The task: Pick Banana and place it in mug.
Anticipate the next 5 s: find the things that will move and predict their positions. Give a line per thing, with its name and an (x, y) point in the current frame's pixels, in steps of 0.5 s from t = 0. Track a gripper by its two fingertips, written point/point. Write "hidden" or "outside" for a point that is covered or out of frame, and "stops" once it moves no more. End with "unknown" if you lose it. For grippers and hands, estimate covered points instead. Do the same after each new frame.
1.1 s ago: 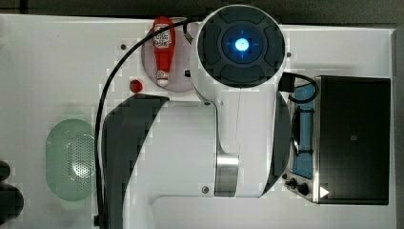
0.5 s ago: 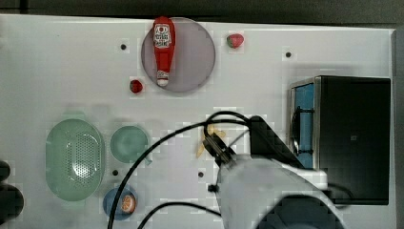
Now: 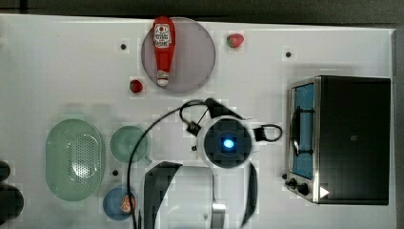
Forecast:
peeled yellow banana: hidden hidden (210, 139) hidden hidden hidden (213, 129) (154, 143) (150, 143) (148, 142) (145, 142)
gripper: (228, 152)/(200, 135) (226, 146)/(199, 140) (223, 142)/(198, 138) (214, 144)/(200, 142) (222, 140)/(211, 137) (225, 133)/(211, 131) (216, 142)/(200, 140) (143, 158)/(129, 155) (113, 155)/(101, 151) (129, 156)/(117, 151) (138, 152)/(116, 137)

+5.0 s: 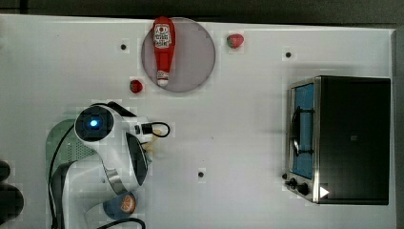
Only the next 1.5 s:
peeled yellow banana: (146, 142) (133, 145) hidden hidden
gripper: (138, 152)/(117, 138) (133, 149)/(108, 133) (150, 137)/(121, 112) (220, 156)/(194, 117)

